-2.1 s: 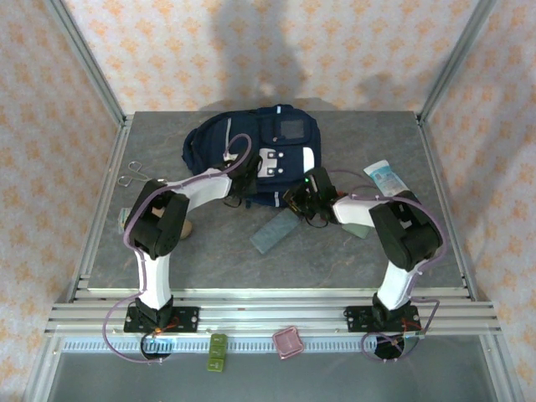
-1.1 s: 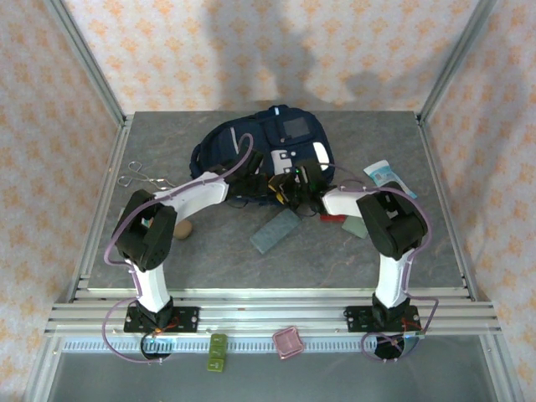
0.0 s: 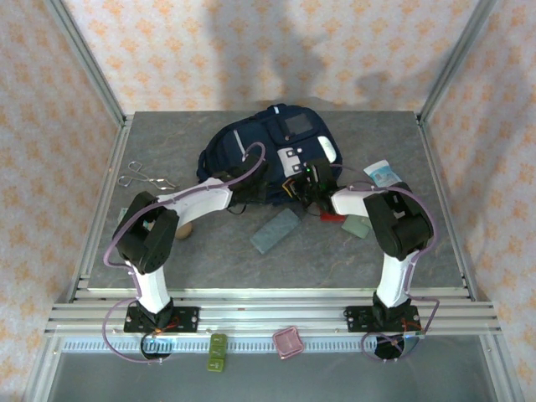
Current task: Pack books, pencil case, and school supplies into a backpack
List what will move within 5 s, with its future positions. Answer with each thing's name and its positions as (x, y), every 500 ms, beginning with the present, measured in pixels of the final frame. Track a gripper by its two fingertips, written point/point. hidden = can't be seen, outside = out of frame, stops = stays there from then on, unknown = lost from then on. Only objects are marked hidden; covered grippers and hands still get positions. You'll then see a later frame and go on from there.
left gripper: (265, 194)/(263, 199) (269, 192)/(267, 196) (272, 200)/(268, 204) (271, 200)/(267, 204) (259, 189)/(255, 193) (259, 184)/(256, 188) (267, 193)/(264, 197) (267, 193)/(264, 197) (260, 194)/(256, 198) (252, 194)/(249, 198) (262, 194)/(259, 198)
right gripper: (283, 184)/(290, 194) (283, 184)/(290, 194) (283, 184)/(290, 194) (283, 184)/(290, 194) (283, 183)/(289, 192) (288, 174)/(293, 182) (288, 168)/(297, 181) (279, 176)/(293, 194) (280, 178)/(291, 191) (281, 179)/(289, 188) (286, 167)/(295, 178)

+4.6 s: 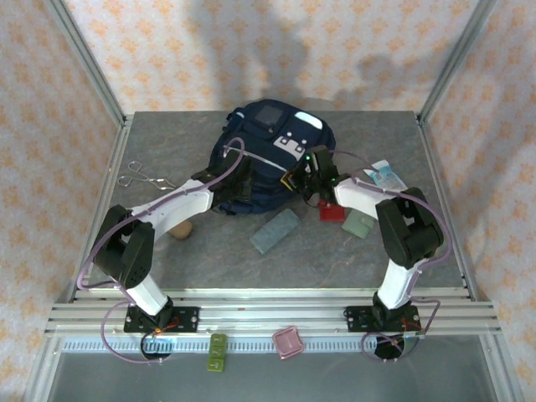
navy blue backpack: (271, 156) (261, 158) (258, 159) (256, 159) (256, 157) stops
left gripper: (250, 194)/(247, 199) (263, 193)/(260, 198) (268, 192)/(265, 196) (257, 194)/(253, 198) (243, 193)/(239, 197) (259, 192)/(255, 196) (264, 194)/(261, 198) (237, 184)/(234, 188) (227, 172)/(224, 175) (216, 174)/(212, 178) (201, 191)/(191, 203)
right gripper: (281, 179)/(288, 188) (285, 167)/(294, 180) (278, 171)/(290, 187) (278, 172)/(285, 182) (286, 165)/(292, 174) (283, 160)/(295, 176) (272, 164)/(281, 180) (270, 172)/(276, 180) (269, 163)/(275, 172) (271, 144)/(277, 152) (276, 167)/(279, 176)

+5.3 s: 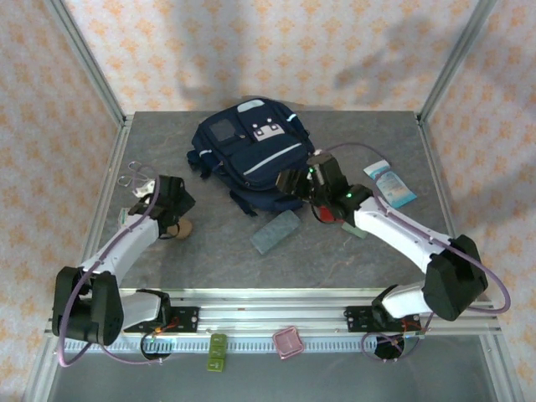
tan glasses case: (171, 220) (171, 220) (173, 222) (201, 208) (229, 194) (258, 184) (287, 180) (316, 177) (326, 177) (324, 178) (313, 177)
left gripper: (193, 201)/(178, 218) (185, 206)/(152, 232) (182, 210)/(162, 227) (209, 195)/(191, 212) (236, 179)/(220, 197) (257, 171)/(244, 188) (269, 174)/(258, 188) (282, 176)/(272, 189) (286, 183)/(279, 192) (285, 191)/(280, 196) (281, 182)/(277, 186)
right gripper: (278, 180)/(281, 190) (279, 184)/(282, 194) (279, 184)/(282, 194) (267, 188)/(268, 199) (255, 193)/(255, 204) (258, 195)/(258, 205) (282, 193)/(287, 201) (306, 192)/(316, 196) (315, 192)/(326, 195) (313, 193)/(325, 196) (304, 191)/(315, 196)

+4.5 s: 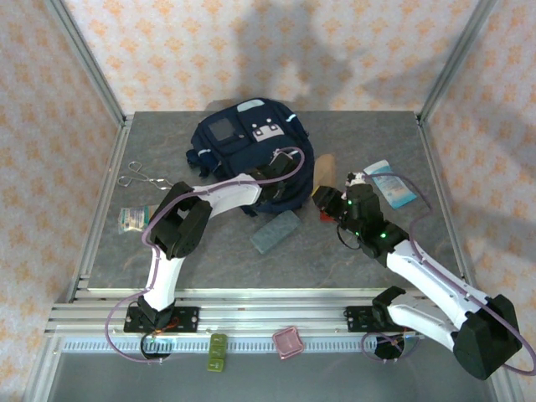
navy blue backpack: (252, 154) (250, 156) (252, 162) (243, 155) (243, 154) (243, 154) (246, 159) (251, 164) stops
tan glasses case: (324, 178) (313, 177) (281, 176) (265, 170) (265, 169) (267, 167) (267, 164) (258, 165) (246, 166) (241, 163) hidden
left gripper: (285, 191)/(280, 196) (281, 182)/(277, 186) (277, 153)/(273, 157) (269, 157)/(261, 167) (252, 181)/(243, 193) (232, 169)/(219, 176) (229, 153)/(218, 161) (236, 151)/(227, 159) (252, 166)/(247, 172) (254, 172)/(249, 178) (255, 174)/(250, 180)
right gripper: (313, 193)/(325, 196) (304, 191)/(315, 196) (278, 183)/(288, 195) (260, 176)/(272, 191) (261, 175)/(274, 190) (264, 173)/(276, 188) (265, 172)/(276, 186) (259, 170)/(269, 185) (251, 167)/(260, 183) (253, 174)/(260, 184) (260, 177)/(273, 189)

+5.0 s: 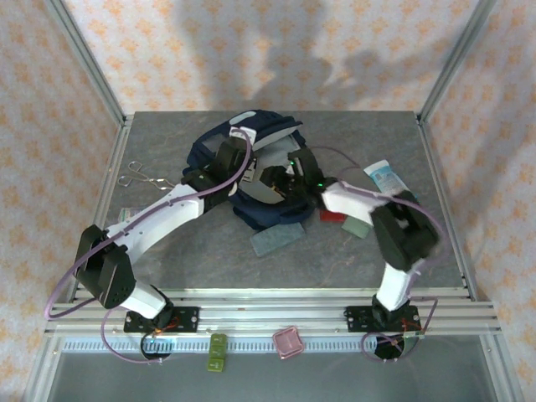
navy blue backpack: (252, 168) (252, 163) (253, 156) stops
gray-blue pencil case: (277, 238) (277, 238) (277, 238) (273, 235) (259, 225) (256, 225) (255, 227) (250, 232) (246, 236) (242, 239) (240, 240)
left gripper: (255, 174)/(250, 180) (252, 166)/(247, 170) (232, 151)/(228, 156) (232, 156)/(227, 161) (255, 165)/(251, 169) stops
right gripper: (260, 177)/(273, 189) (284, 193)/(286, 203) (285, 213)/(288, 224) (275, 221)/(296, 238) (256, 210)/(278, 225) (254, 212)/(274, 226) (257, 215)/(273, 229) (254, 221)/(260, 238) (252, 227)/(246, 248) (248, 231)/(241, 256) (244, 232)/(238, 259)

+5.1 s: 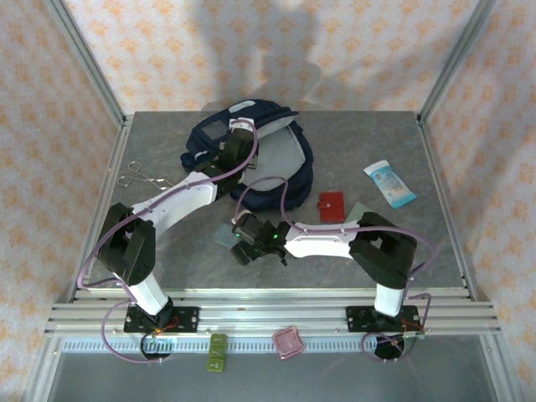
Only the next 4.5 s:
gray-blue pencil case: (240, 240) (240, 240) (240, 240) (238, 242) (238, 243) (255, 222) (271, 180) (265, 155) (266, 153) (264, 147)
left gripper: (255, 162)/(251, 166) (256, 158)/(252, 162) (257, 155)/(253, 159) (257, 152)/(253, 157) (257, 152)/(253, 157) (255, 154)/(251, 158) (249, 161)/(244, 166) (242, 169)/(237, 174) (245, 171)/(240, 176) (249, 174)/(244, 180)
right gripper: (244, 233)/(237, 260) (246, 233)/(239, 259) (248, 233)/(240, 258) (250, 236)/(243, 260) (254, 241)/(247, 262) (271, 230)/(261, 245) (282, 192)/(271, 204) (270, 164)/(269, 176) (275, 163)/(288, 177) (271, 157)/(282, 170)

